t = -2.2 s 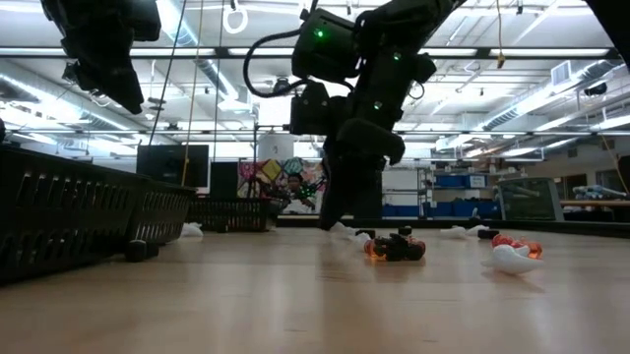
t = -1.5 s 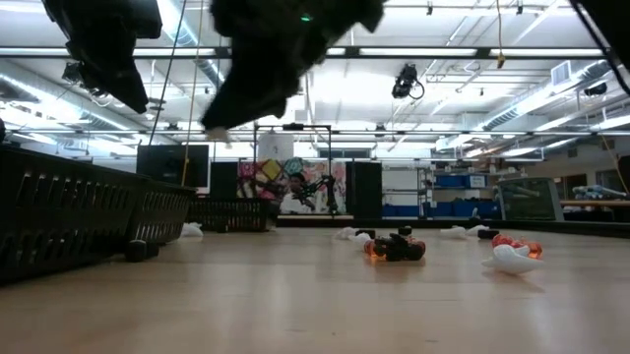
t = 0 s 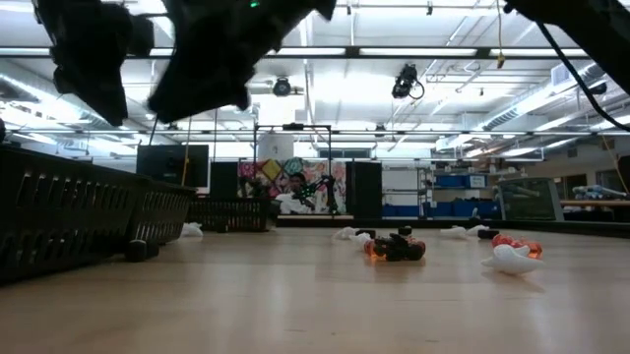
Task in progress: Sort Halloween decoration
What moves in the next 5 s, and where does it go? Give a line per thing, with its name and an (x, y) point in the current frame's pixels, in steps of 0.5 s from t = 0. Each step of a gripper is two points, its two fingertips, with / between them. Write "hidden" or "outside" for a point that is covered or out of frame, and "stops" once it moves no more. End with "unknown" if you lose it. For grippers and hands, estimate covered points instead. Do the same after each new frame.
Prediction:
white ghost figurine: (191, 230) (191, 230) (191, 230) (193, 230) (198, 230) (208, 231) stops
robot's left gripper: (120, 126)/(125, 119) (144, 173)/(151, 170) (183, 211)/(189, 208) (181, 231)/(183, 233) (195, 233)/(197, 236) (194, 238)/(194, 238) (201, 191)/(201, 191) (219, 207)/(219, 205) (216, 236)/(214, 235) (212, 240)/(212, 240) (214, 236)/(214, 235)
robot's right gripper: (156, 111)/(165, 121) (284, 122)/(286, 126) (333, 118)/(335, 123) (325, 112)/(328, 118) (323, 110)/(326, 116) (328, 100)/(331, 107) (335, 76)/(340, 85) (331, 74)/(336, 82) stops

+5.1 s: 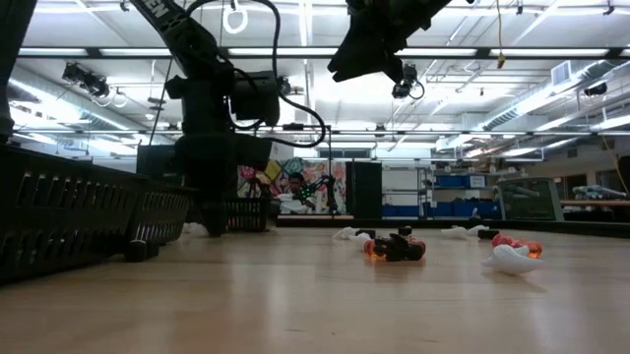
robot's left gripper: (216, 234)/(216, 233) (225, 224)/(225, 224) (225, 224)/(225, 224) (223, 221)/(223, 221) (231, 186)/(231, 186) (220, 217)/(221, 210) (214, 239)/(213, 239) (208, 245)/(208, 245) (218, 220)/(218, 220) (231, 158)/(231, 158) (215, 100)/(215, 100)
robot's right gripper: (328, 72)/(333, 80) (329, 73)/(334, 81) (329, 73)/(334, 82) (329, 73)/(334, 82) (330, 75)/(335, 83) (329, 74)/(333, 82) (327, 72)/(332, 80) (327, 72)/(332, 80) (337, 74)/(342, 82) (367, 81)/(366, 92) (410, 156)/(402, 174)

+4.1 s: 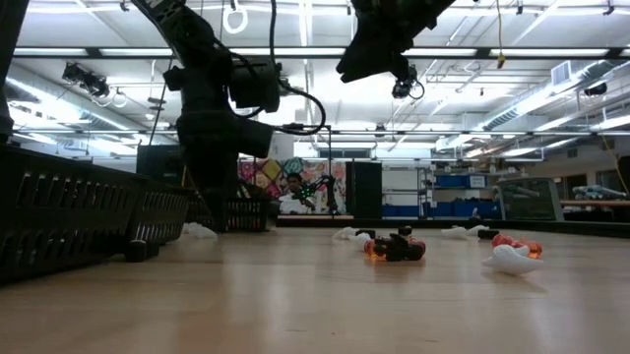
translucent orange pumpkin ornament: (527, 250) (527, 250) (527, 250) (527, 250) (536, 251) (543, 252) hidden hidden (545, 254) stops
robot's left gripper: (219, 219)/(219, 219) (240, 121)/(240, 121) (208, 83)/(208, 83) (189, 88)/(189, 88) (186, 91)/(186, 90) (184, 91)/(184, 90) (179, 97)/(178, 96) (180, 90)/(179, 89) (185, 84)/(184, 83) (195, 85)/(196, 84) (199, 91)/(199, 90)
robot's right gripper: (337, 73)/(342, 81) (363, 86)/(361, 98) (441, 169)/(428, 186) (503, 216)/(489, 229) (505, 244)/(485, 251) (490, 278)/(478, 272) (484, 273)/(480, 270) (439, 217)/(435, 221) (392, 162)/(390, 170) (301, 149)/(304, 154) (233, 164)/(239, 167)

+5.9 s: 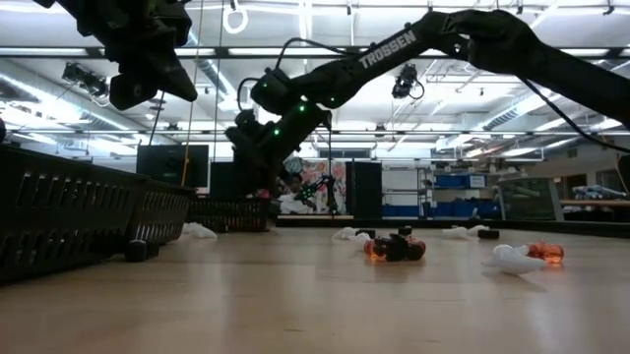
robot's left gripper: (194, 96)/(194, 95) (189, 100)/(189, 98) (189, 99)/(189, 98) (188, 100)/(188, 99) (166, 110)/(167, 109) (169, 116)/(170, 115) (165, 120)/(165, 119) (162, 122)/(162, 121) (152, 126)/(152, 125) stops
robot's right gripper: (222, 188)/(234, 194) (252, 129)/(262, 138) (305, 101)/(311, 110) (379, 134)/(381, 146) (480, 155)/(470, 172) (494, 158)/(481, 172) (514, 195)/(504, 205) (488, 227)/(482, 234) (479, 214)/(475, 223) (552, 210)/(536, 225) outside/(594, 255)

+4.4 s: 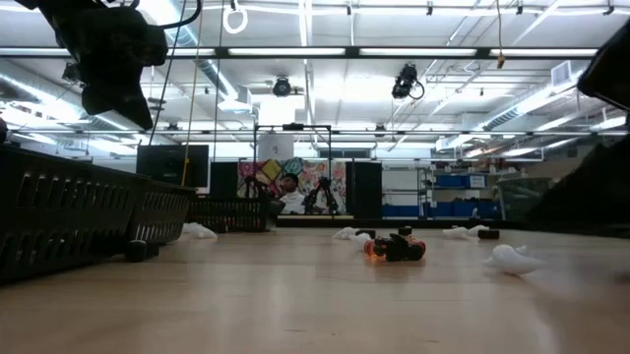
translucent orange pumpkin ornament: hidden hidden hidden (623, 261) hidden hidden hidden (436, 154) hidden hidden hidden
robot's left gripper: (150, 126)/(150, 126) (150, 126)/(150, 126) (146, 128)/(146, 128) (147, 128)/(147, 128) (147, 128)/(147, 128) (147, 128)/(147, 128) (147, 128)/(147, 128) (141, 126)/(141, 126) (164, 106)/(164, 105) (181, 96)/(181, 95) (191, 90)/(192, 89)
robot's right gripper: (540, 206)/(526, 221) outside/(593, 243) (628, 257)/(586, 255) (581, 235)/(554, 238) (603, 266)/(571, 263) (615, 290)/(593, 286) (586, 269)/(566, 268) (430, 169)/(427, 176) (313, 134)/(316, 140) (245, 142)/(251, 145) (224, 180)/(233, 183)

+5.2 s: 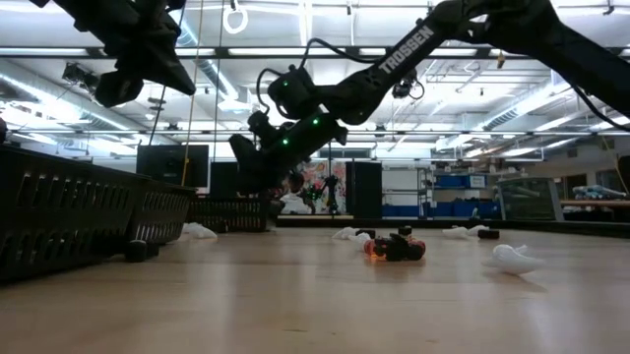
white ghost figurine: (455, 232) (455, 232) (455, 232) (455, 232) (458, 233) (462, 233) (461, 234) (448, 230) (361, 195) (228, 153) hidden
robot's left gripper: (193, 91)/(194, 90) (193, 92)/(193, 91) (193, 91)/(194, 91) (193, 92)/(194, 91) (194, 92)/(195, 92) (194, 92)/(195, 92) (194, 92)/(195, 92) (194, 92)/(195, 91) (181, 101)/(181, 100) (179, 83)/(179, 82) (189, 69)/(189, 68)
robot's right gripper: (230, 189)/(240, 192) (243, 137)/(251, 143) (326, 153)/(333, 160) (415, 180)/(421, 188) (442, 213)/(447, 216) (440, 235)/(444, 235) (445, 244)/(447, 244) (432, 237)/(433, 238) (344, 198)/(344, 200) (203, 142)/(206, 146) (105, 180)/(112, 184)

